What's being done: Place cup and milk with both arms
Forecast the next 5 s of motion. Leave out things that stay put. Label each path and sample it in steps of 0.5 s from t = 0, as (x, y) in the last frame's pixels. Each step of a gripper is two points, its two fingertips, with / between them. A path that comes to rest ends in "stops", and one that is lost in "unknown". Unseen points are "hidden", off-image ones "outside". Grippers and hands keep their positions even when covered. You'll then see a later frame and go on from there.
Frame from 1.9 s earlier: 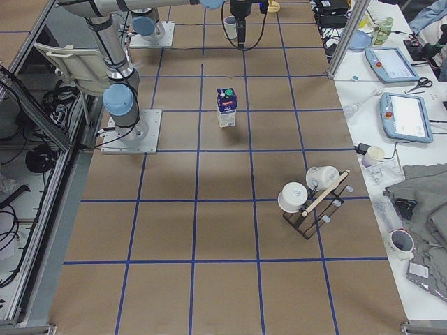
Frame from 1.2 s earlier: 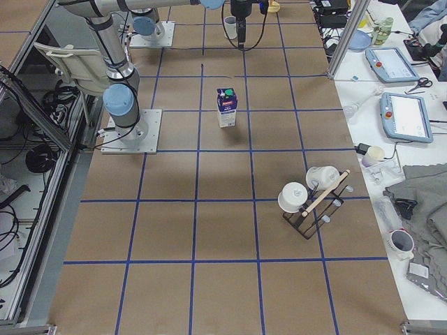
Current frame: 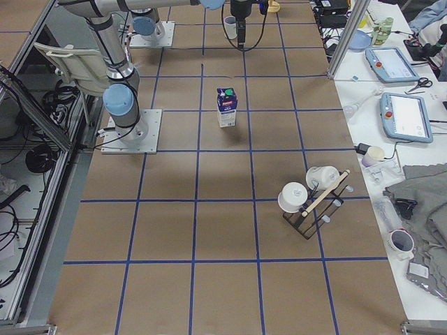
white cup: (231, 27) (231, 27) (231, 27) (231, 27) (232, 27) (234, 27) (239, 26) (254, 22) (257, 35) (258, 51) (258, 66)
right gripper: outside outside outside (233, 18)/(233, 13) (232, 23)/(232, 19) (235, 22)/(235, 19) (239, 21)/(239, 18) (254, 17)/(254, 14) (257, 29)/(257, 26) (257, 45)/(257, 42) (257, 59)/(257, 57)

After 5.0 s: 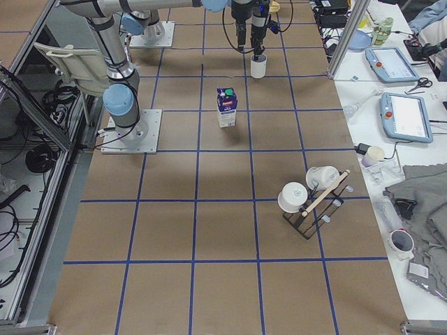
blue and white milk carton: (226, 107) (226, 107) (226, 107) (226, 107) (227, 107) (233, 104) (238, 101) (247, 91) (256, 80) (261, 73) (262, 74)
left gripper: (241, 50)/(241, 46) (238, 66)/(239, 62) (236, 82)/(236, 77) (232, 93)/(233, 88) (228, 97)/(228, 92) (233, 92)/(234, 87) (238, 86)/(239, 83) (247, 76)/(248, 73) (256, 65)/(256, 62) (259, 56)/(259, 53) (253, 50)/(253, 47)
right gripper: (257, 60)/(257, 57) (261, 45)/(261, 42) (264, 30)/(264, 26) outside outside outside outside outside outside outside outside

